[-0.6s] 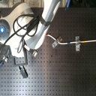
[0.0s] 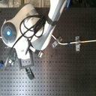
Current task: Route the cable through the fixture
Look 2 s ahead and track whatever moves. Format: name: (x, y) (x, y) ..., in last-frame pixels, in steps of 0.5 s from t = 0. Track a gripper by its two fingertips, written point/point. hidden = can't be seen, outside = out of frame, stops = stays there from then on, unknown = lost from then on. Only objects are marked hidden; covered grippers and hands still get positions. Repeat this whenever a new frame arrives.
robot's right gripper: (28, 41)/(28, 40) (28, 36)/(28, 35) (26, 35)/(26, 34) (24, 33)/(24, 32) (25, 38)/(25, 37)

